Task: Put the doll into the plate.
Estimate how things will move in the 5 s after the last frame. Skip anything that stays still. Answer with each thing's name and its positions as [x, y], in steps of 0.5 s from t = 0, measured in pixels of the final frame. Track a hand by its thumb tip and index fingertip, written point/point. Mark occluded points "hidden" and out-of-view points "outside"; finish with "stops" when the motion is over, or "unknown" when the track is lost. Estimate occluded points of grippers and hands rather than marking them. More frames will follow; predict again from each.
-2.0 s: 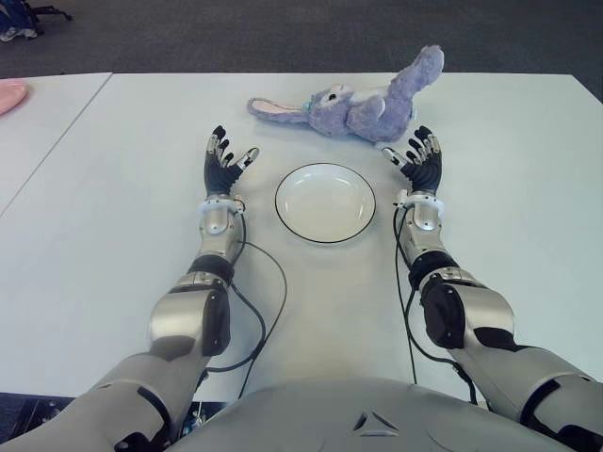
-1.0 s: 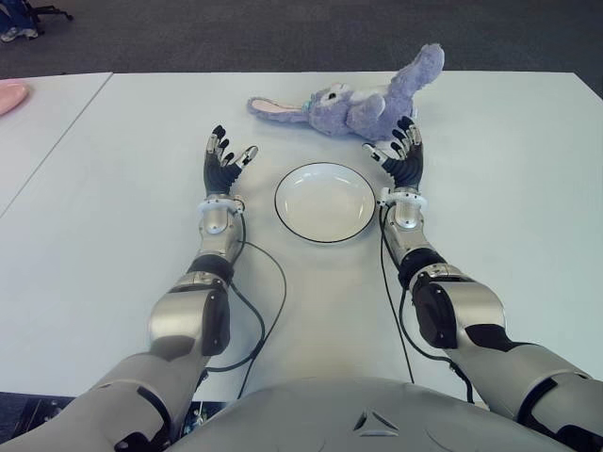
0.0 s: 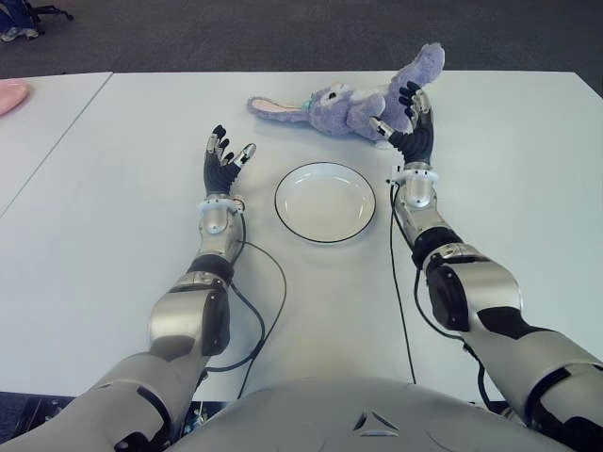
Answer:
right robot hand: [371, 119]/[410, 83] [379, 106]/[418, 66] [385, 99]/[423, 52] [383, 115]/[418, 50] [391, 145]/[410, 86] [404, 161]/[412, 107] [422, 164]/[418, 117] [437, 144]/[430, 103] [448, 118]/[442, 79] [456, 100]/[452, 61] [450, 96]/[448, 55]

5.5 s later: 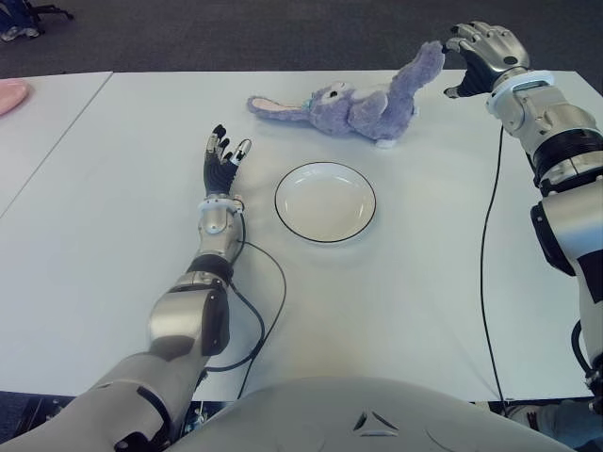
right robot hand: [445, 92]/[443, 48] [419, 96]/[413, 55] [407, 92]/[396, 59] [401, 90]/[390, 68] [399, 104]/[396, 90] [400, 121]/[397, 114] [394, 150]/[390, 149] [386, 158]/[378, 154] [390, 171]/[379, 167] [381, 172]/[375, 155] [366, 165]/[365, 129]

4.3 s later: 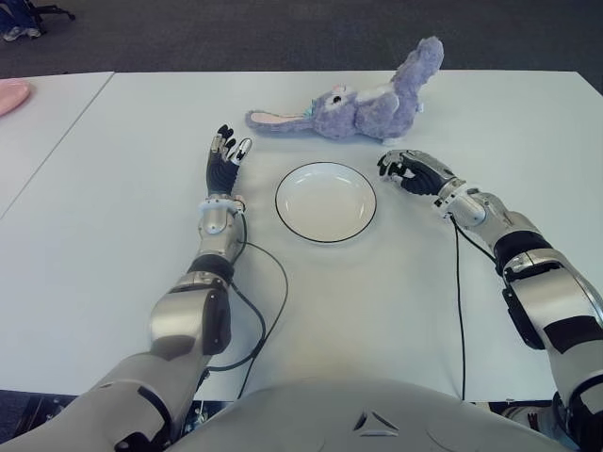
purple plush bunny: [361, 105] [361, 105] [361, 105] [361, 105] [361, 105] [361, 106] [363, 107] [364, 108] [369, 110] [376, 116] [386, 120]
right robot hand: [389, 175]/[380, 168] [372, 169]/[370, 140] [359, 162]/[358, 116] [356, 149]/[356, 103] [358, 143]/[356, 97] [366, 137]/[363, 93] [379, 133]/[377, 99] [389, 129]/[387, 104] [398, 122]/[395, 102] [409, 118]/[408, 102] [424, 115]/[423, 102]

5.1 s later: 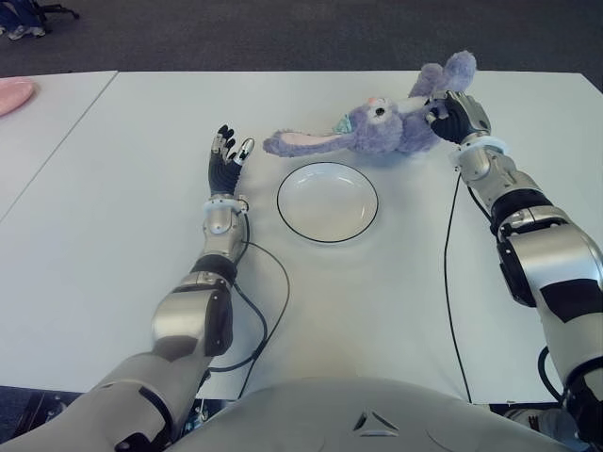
purple plush bunny: [390, 120] [395, 129] [397, 135] [393, 135] [391, 135] [384, 126] [371, 116] [356, 110] [343, 103] [330, 105] [321, 123]
right robot hand: [429, 114]/[428, 101] [430, 123]/[428, 110] [430, 125]/[427, 113] [422, 109]/[417, 95] [415, 104]/[409, 91] [406, 96]/[399, 82] [396, 83]/[388, 68] [385, 70]/[376, 54] [371, 60]/[361, 45] [352, 68]/[341, 53] [344, 88]/[333, 73]

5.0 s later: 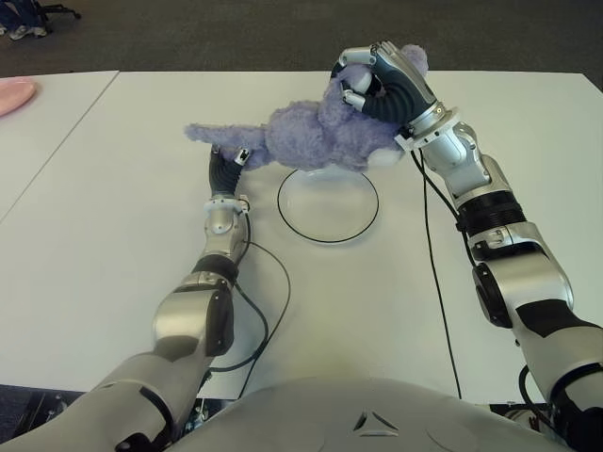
purple plush bunny: [321, 123] [314, 130] [303, 154] [301, 164] [301, 169] [301, 173] [301, 173] [302, 171] [303, 169] [303, 166] [304, 164]
right robot hand: [344, 88]/[333, 73] [333, 97]/[320, 84] [328, 120]/[316, 107] [328, 132]/[316, 120] [329, 139]/[318, 127] [333, 150]/[323, 138] [329, 164]/[322, 126] [328, 179]/[318, 118] [329, 168]/[321, 110] [329, 158]/[323, 103] [331, 145]/[327, 94]

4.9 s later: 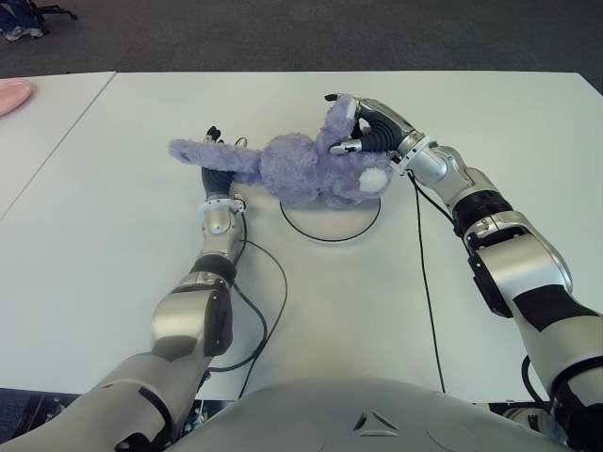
right robot hand: [330, 150]/[325, 97] [335, 128]/[335, 80] [337, 112]/[340, 66] [341, 95]/[348, 51] [362, 81]/[379, 37] [392, 73]/[421, 24] [415, 72]/[455, 21] [402, 106]/[437, 73] [389, 136]/[418, 118] [388, 136]/[421, 120] [389, 139]/[425, 123]

